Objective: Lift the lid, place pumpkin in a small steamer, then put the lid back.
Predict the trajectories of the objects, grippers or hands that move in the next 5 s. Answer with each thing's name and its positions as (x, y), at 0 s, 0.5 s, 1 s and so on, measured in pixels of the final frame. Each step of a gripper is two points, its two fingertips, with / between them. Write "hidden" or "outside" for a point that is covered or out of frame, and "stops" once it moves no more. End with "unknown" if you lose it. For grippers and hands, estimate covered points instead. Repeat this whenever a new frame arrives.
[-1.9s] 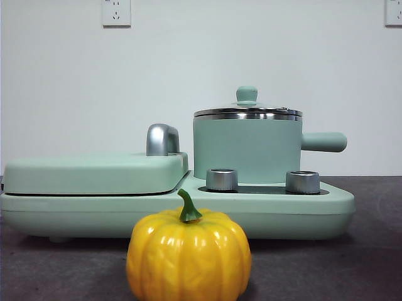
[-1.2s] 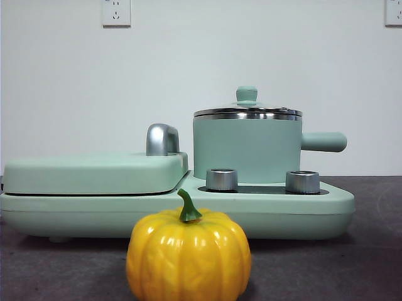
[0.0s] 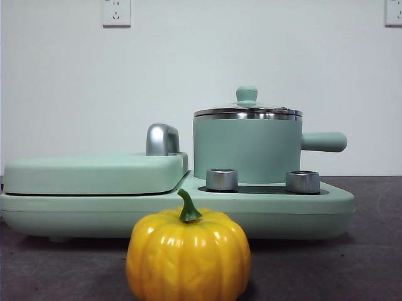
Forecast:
left gripper: outside (30, 45)/(33, 42) (43, 41)/(53, 35) (51, 37)/(71, 28) (90, 31)/(111, 21) (154, 48)/(174, 38) (202, 61)/(222, 52) (232, 73)/(252, 66) (240, 86)/(260, 79) (242, 98)/(262, 93) (247, 98)/(261, 94)

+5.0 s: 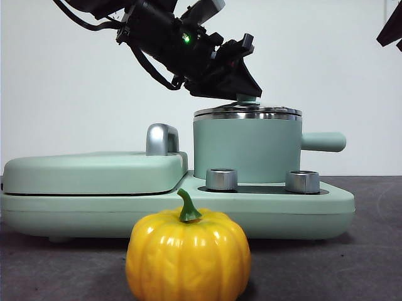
glass lid with green knob: (247, 107) (247, 107) (236, 73) (215, 45) (159, 37) (109, 35) (57, 49) (50, 38) stops
left gripper: (247, 98)/(261, 94) (247, 98)/(260, 93) (235, 62)/(249, 56) (214, 32)/(229, 25) (161, 22)/(176, 16) (114, 19)/(129, 13) (64, 34)/(79, 29) (55, 22)/(70, 16) stops
right gripper: (379, 43)/(399, 48) (379, 43)/(399, 48) (379, 43)/(399, 48) (379, 43)/(399, 48) (377, 42)/(396, 48) (361, 36)/(378, 45) (335, 36)/(350, 53) (284, 82)/(293, 102) (225, 147)/(241, 150) (198, 222)/(220, 199) (189, 262)/(213, 226)

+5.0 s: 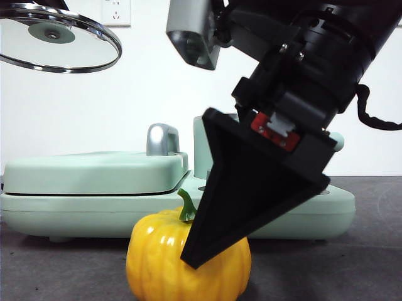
glass lid with green knob: (50, 38) (50, 38) (50, 38) (50, 38) (51, 45) (52, 47) stops
yellow toy pumpkin: (188, 257) (184, 260) (198, 207) (263, 74) (291, 13) (279, 53) (264, 96) (254, 134) (248, 151) hidden hidden
left gripper: (55, 21)/(70, 16) (55, 21)/(70, 16) (55, 21)/(70, 16) (55, 21)/(70, 16) (57, 28)/(73, 23) (58, 30)/(74, 25) stops
right gripper: (188, 263)/(212, 227) (186, 274)/(217, 234) (196, 196)/(242, 174) (248, 48)/(300, 59) outside (254, 61)/(298, 64) (244, 88)/(286, 89) (233, 129)/(273, 128) (227, 146)/(267, 146) (222, 154)/(267, 153) (227, 91)/(270, 94)

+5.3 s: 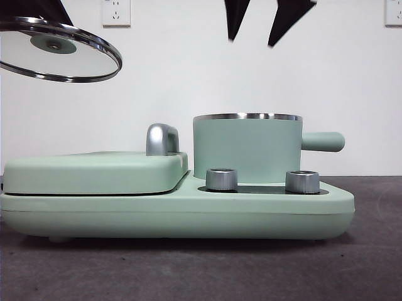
glass lid with green knob: (51, 49) (51, 49) (54, 49) (68, 57) (128, 68) (188, 85) (236, 100) (245, 104) (250, 106) stops
left gripper: (58, 32)/(73, 27) (58, 33)/(73, 28) (60, 33)/(76, 28) (75, 39)/(91, 34) (133, 51)/(148, 46) (189, 70)/(204, 65) (235, 88)/(249, 83) (244, 91)/(258, 87) (249, 94)/(263, 89) (248, 97)/(262, 93) (248, 97)/(262, 93)
right gripper: (231, 40)/(271, 46) (249, 0)/(290, 6) (289, 7)/(333, 18) (357, 31)/(396, 45) outside outside outside outside outside outside outside

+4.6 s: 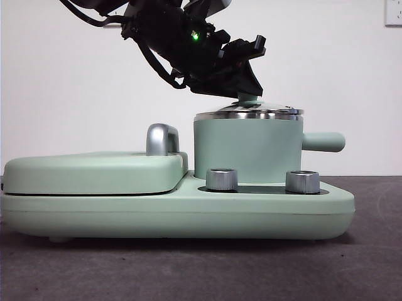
left gripper: (248, 97)/(262, 93) (248, 97)/(262, 92) (248, 97)/(262, 92) (248, 97)/(261, 93) (247, 98)/(261, 94) (247, 98)/(261, 94) (247, 98)/(261, 94) (246, 98)/(261, 94) (243, 93)/(262, 89) (201, 80)/(226, 74) (110, 69)/(137, 55)

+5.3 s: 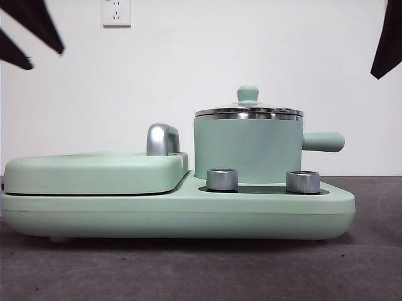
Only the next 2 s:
left gripper: (31, 67)/(62, 51) (30, 58)/(36, 54) (3, 51)/(9, 48) outside outside
right gripper: (374, 77)/(401, 91) (398, 71)/(401, 75) (397, 70)/(401, 73) (396, 68)/(401, 71) (396, 61)/(401, 64)

